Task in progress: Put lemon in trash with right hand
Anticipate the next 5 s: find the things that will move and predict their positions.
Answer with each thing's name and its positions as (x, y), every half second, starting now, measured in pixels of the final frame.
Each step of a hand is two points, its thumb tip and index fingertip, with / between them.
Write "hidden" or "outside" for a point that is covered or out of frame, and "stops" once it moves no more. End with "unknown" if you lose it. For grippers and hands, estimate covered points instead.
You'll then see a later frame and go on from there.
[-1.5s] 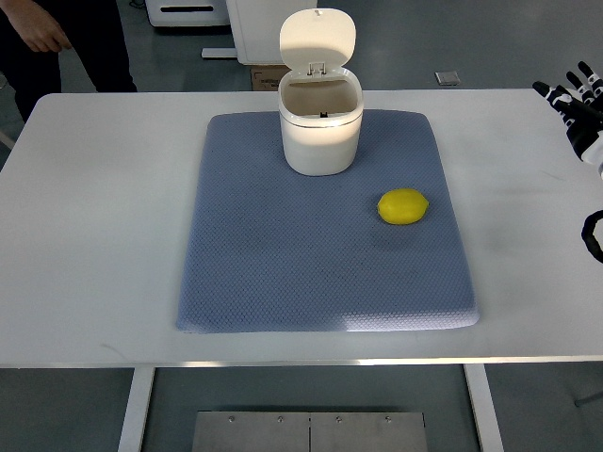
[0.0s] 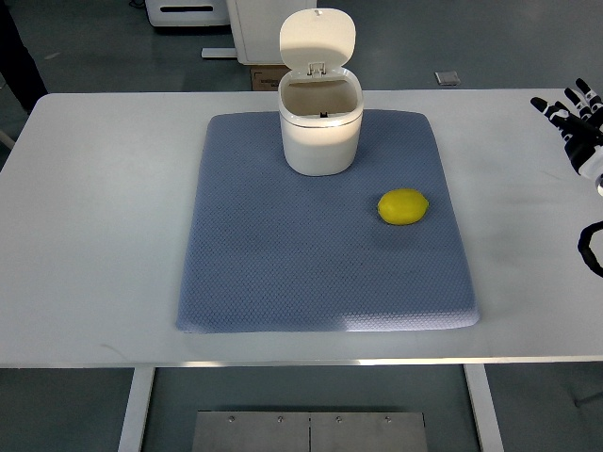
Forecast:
black and white robot hand: (531, 100)/(578, 80) (532, 106)/(577, 85) (533, 113)/(576, 90) (526, 112)/(570, 81) (505, 157)/(532, 95) (468, 201)/(474, 122) (437, 223)/(431, 142) (416, 231)/(405, 151) (402, 233)/(390, 156) (395, 235)/(380, 169) (394, 235)/(379, 176)

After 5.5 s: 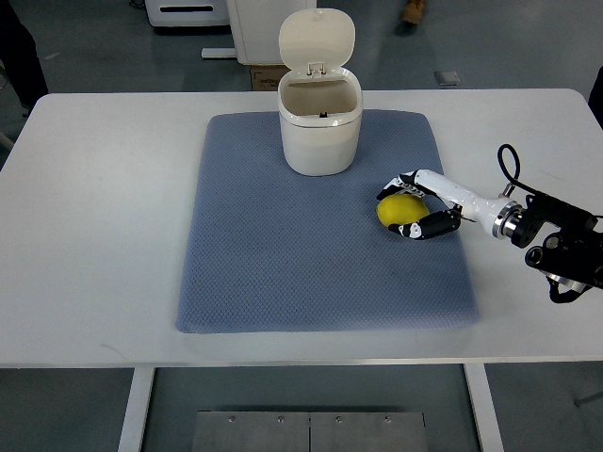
yellow lemon: (402, 211) (410, 186) (432, 140) (447, 100) (409, 82) (364, 77) (347, 72) (348, 68) (345, 82) (338, 97) hidden
black and white robot hand: (389, 228)/(378, 197) (395, 201)/(385, 170) (417, 156)/(407, 123) (429, 117)/(421, 82) (393, 100)/(383, 65) (348, 94)/(338, 60) (329, 89)/(320, 55) (330, 84)/(323, 51) (335, 94)/(328, 45) (337, 104)/(331, 25) (330, 112)/(320, 20)

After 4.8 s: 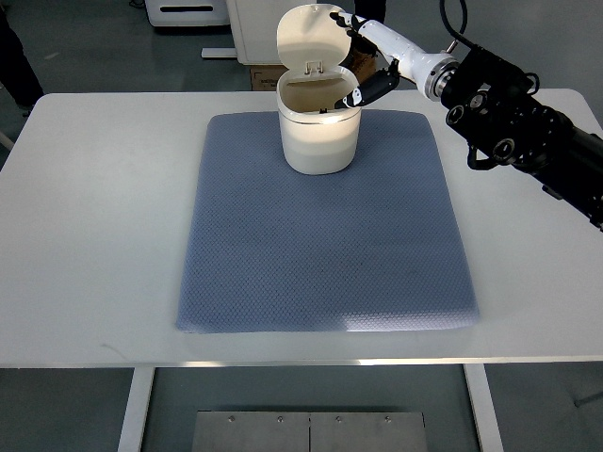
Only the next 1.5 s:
black and white robot hand: (335, 105)/(331, 14) (324, 120)/(308, 28) (409, 127)/(415, 44) (495, 134)/(522, 61)

